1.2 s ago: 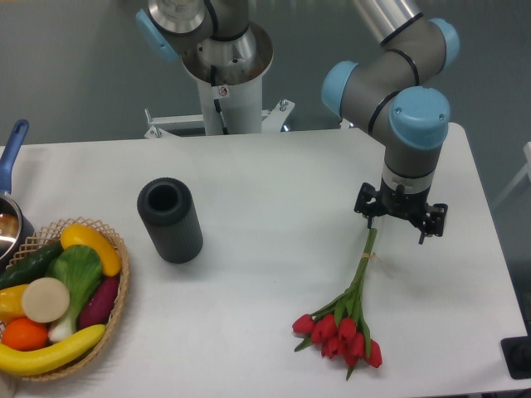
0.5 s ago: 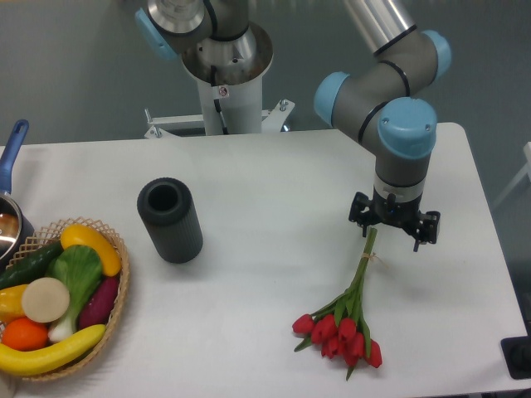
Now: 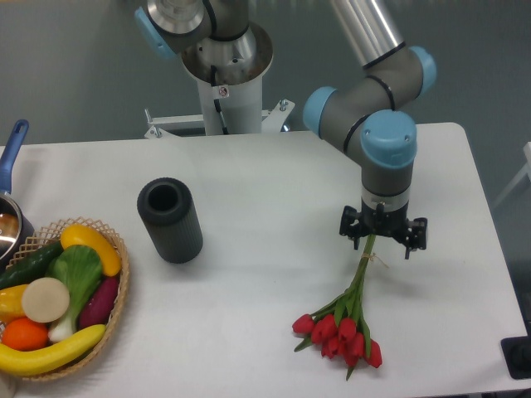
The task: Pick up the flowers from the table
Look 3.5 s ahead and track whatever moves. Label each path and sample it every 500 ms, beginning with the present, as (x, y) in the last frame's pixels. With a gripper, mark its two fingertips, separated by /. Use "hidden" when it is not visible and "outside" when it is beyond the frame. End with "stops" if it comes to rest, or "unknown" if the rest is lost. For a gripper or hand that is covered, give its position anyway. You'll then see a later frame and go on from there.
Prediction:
bouquet of red tulips: (345, 313) (345, 313) (345, 313) (346, 313) (347, 310) (357, 301) (375, 292) (384, 288)
gripper: (405, 253)/(359, 245) (377, 273)/(334, 261) (378, 294)/(335, 281) (361, 299)/(351, 296) (358, 295)/(356, 294) (363, 284)/(361, 283) (392, 273)/(388, 272) (399, 262)/(394, 261)

